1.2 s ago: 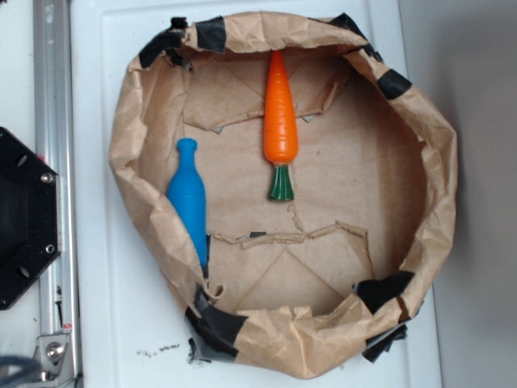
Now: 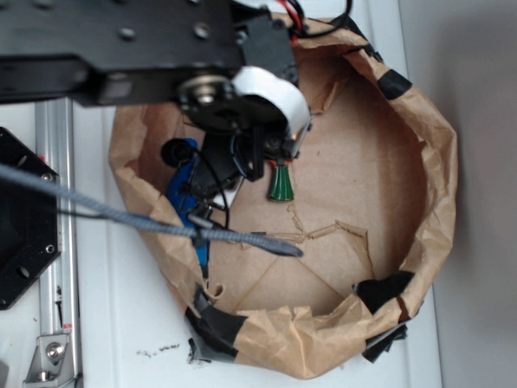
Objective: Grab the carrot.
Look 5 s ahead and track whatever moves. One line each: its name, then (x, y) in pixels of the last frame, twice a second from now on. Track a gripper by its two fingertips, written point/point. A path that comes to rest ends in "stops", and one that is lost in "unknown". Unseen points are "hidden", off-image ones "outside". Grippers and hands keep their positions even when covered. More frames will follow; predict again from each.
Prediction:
orange toy carrot: (280, 127) (309, 137) (338, 148) (348, 147) (347, 141) hidden hidden hidden (334, 129) stops
black robot gripper: (242, 109)/(297, 141) (277, 122)/(324, 150) (311, 134)/(351, 158) (321, 128)/(363, 152) (312, 115)/(358, 144) (301, 109)/(344, 150) (297, 112)/(336, 156) (302, 129)/(338, 162) (299, 133)/(337, 163) (284, 118)/(331, 157) (281, 117)/(327, 158)

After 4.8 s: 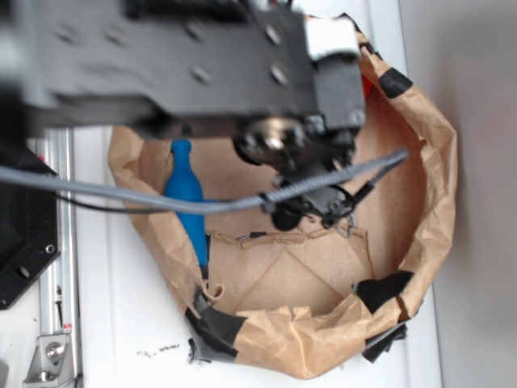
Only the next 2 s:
orange toy carrot: (333, 129) (330, 127) (330, 128) (318, 138) (299, 152)
black robot gripper: (275, 109)/(327, 154) (291, 129)/(326, 166) (301, 133)/(331, 164) (291, 138)/(321, 168) (271, 146)/(299, 180)

